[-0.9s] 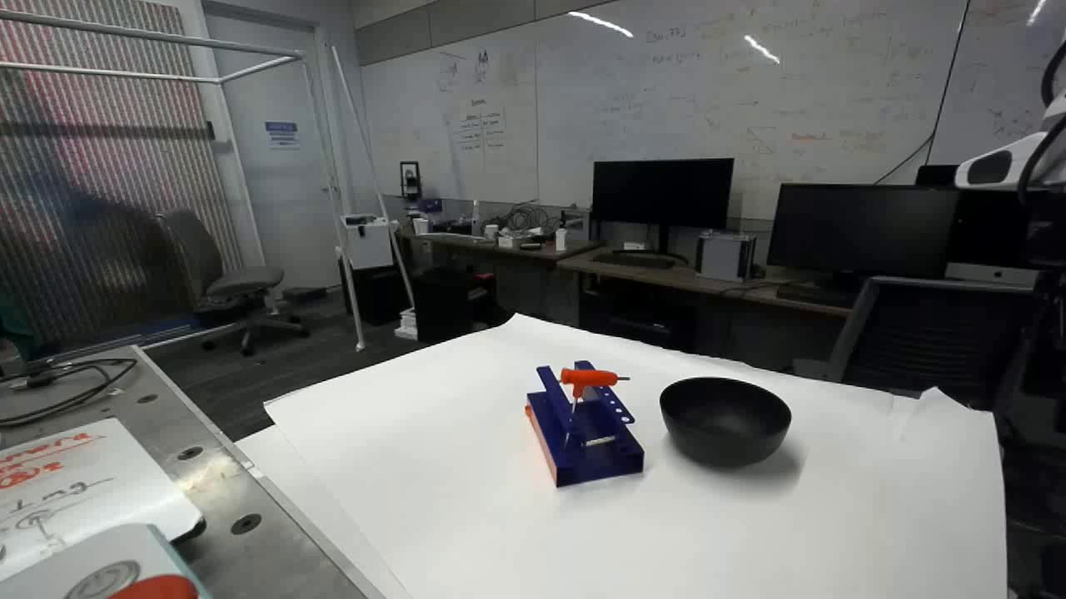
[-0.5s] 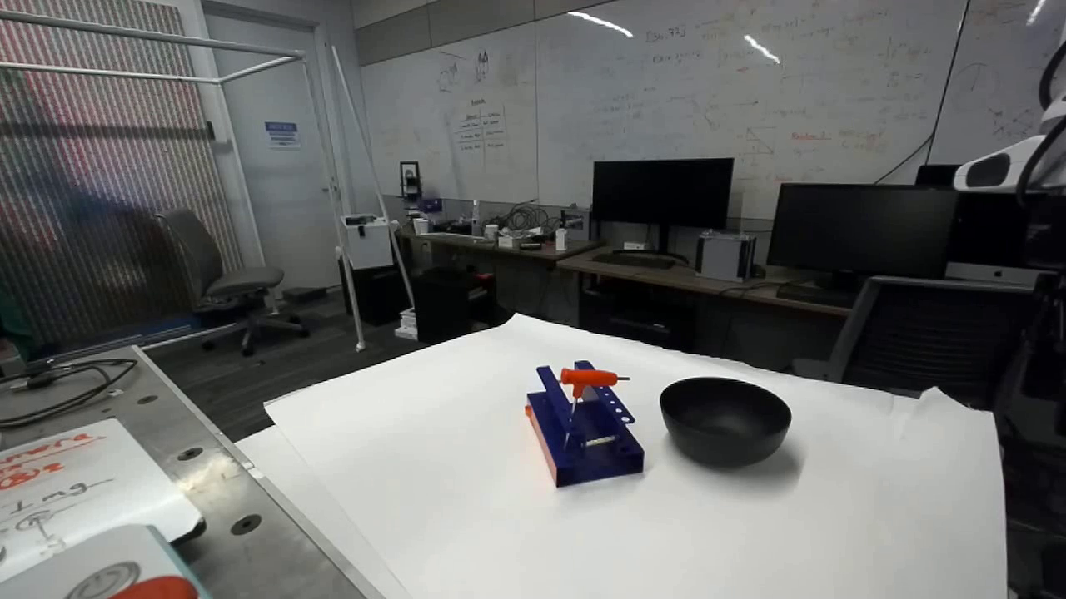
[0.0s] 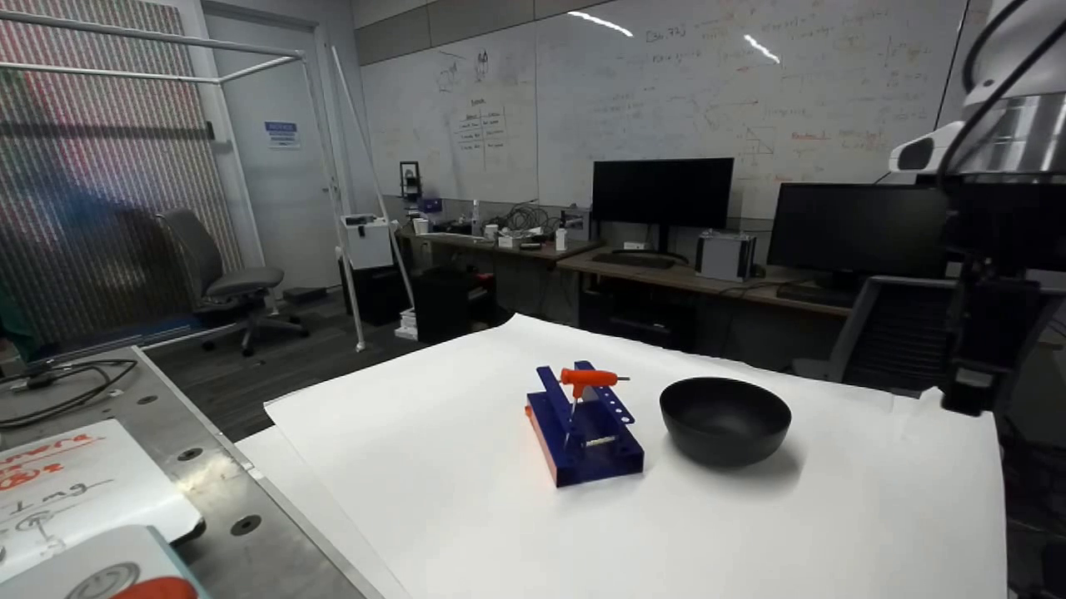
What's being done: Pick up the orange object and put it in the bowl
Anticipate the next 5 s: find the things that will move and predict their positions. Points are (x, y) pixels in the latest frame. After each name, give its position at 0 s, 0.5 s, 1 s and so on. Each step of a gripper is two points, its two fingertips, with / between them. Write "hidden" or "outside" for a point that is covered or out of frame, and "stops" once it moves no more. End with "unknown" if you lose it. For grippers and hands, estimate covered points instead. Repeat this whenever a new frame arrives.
orange T-handle hex key: (586, 384) (586, 384) (586, 384) (586, 384) (586, 384) (591, 377) (613, 341) (636, 305) (695, 311) (752, 362) (770, 421)
black bowl: (725, 421) (725, 421) (725, 421) (725, 421) (725, 421) (725, 421) (725, 421) (725, 421) (725, 421) (734, 422) (755, 425)
gripper: (953, 375)/(961, 412) (741, 361)/(733, 403) (630, 339)/(617, 379) (588, 340)/(575, 377) (583, 352)/(571, 386) (588, 369)/(582, 393) (589, 385)/(588, 392) (611, 312)/(611, 318) (697, 298)/(695, 306) (781, 354)/(777, 365) (794, 389)/(789, 405)

